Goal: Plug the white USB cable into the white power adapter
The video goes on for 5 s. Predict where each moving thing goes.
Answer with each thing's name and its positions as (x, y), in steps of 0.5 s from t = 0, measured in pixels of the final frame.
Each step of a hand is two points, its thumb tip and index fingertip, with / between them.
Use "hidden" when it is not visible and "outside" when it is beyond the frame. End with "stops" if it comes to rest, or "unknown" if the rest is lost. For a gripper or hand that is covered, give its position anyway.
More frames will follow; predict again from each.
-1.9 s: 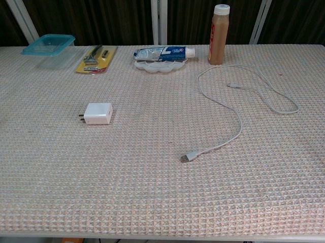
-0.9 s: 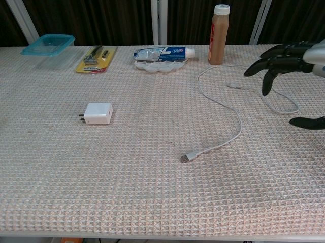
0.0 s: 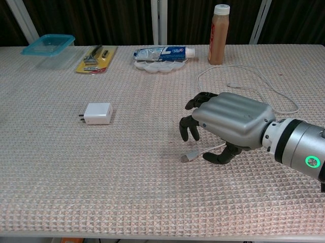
white USB cable: (239, 107) (239, 107) (239, 107) (240, 108) (239, 108) (239, 106) (240, 98) (245, 90) (250, 84) stops
left robot hand: outside outside outside outside outside outside outside (40, 119)/(75, 77) (75, 124)/(102, 91) (94, 127)/(107, 101) (98, 126)/(106, 103)
right robot hand: (204, 156)/(185, 140) (198, 162)/(183, 150) (194, 161)/(184, 153) (200, 162)/(191, 155) (198, 162)/(190, 156) (197, 157)/(189, 152) (203, 135)/(195, 129) (227, 97)/(219, 92) (250, 69)/(242, 63) (257, 68)/(250, 61) (260, 73)/(252, 66)

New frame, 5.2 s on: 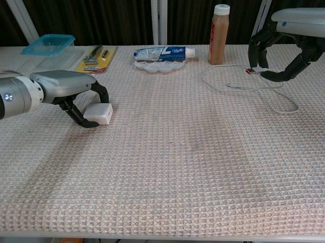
white USB cable: (253, 86) (251, 86) (242, 86) (229, 84) (223, 83) (220, 83) (218, 83) stops
white power adapter: (97, 114) (96, 107) (87, 79) (86, 66) (94, 62) (102, 61) (106, 61) (107, 62) (109, 64) (110, 65) (110, 66)
left robot hand: (98, 125)/(106, 103) (99, 117)/(103, 97) (91, 91)/(94, 68) (91, 77)/(92, 54) (100, 72)/(100, 50) (108, 71)/(107, 49) (112, 71)/(111, 49) (113, 72)/(112, 50) (115, 74)/(113, 51) (116, 75)/(115, 53) (116, 76)/(116, 54)
right robot hand: (261, 74)/(253, 68) (256, 74)/(249, 67) (202, 79)/(195, 73) (161, 72)/(156, 66) (147, 65)/(143, 58) (139, 63)/(136, 56) (132, 63)/(130, 56) (131, 65)/(129, 58) (131, 67)/(129, 60) (130, 69)/(127, 61) (129, 71)/(126, 62)

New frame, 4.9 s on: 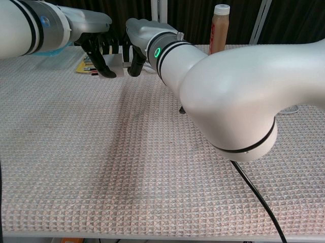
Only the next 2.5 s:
white USB cable: (218, 84) (218, 84) (218, 84) (217, 84) (217, 84) (211, 88)
white power adapter: (110, 66) (111, 66) (110, 66) (109, 66) (109, 66) (90, 84)
left robot hand: (116, 76)/(116, 54) (117, 76)/(116, 54) (116, 76)/(115, 54) (114, 77)/(114, 54) (114, 77)/(114, 55) (93, 95)/(97, 72)
right robot hand: (128, 70)/(126, 62) (131, 74)/(128, 61) (135, 70)/(134, 62) (135, 68)/(136, 63) (136, 70)/(136, 64) (183, 75)/(183, 48)

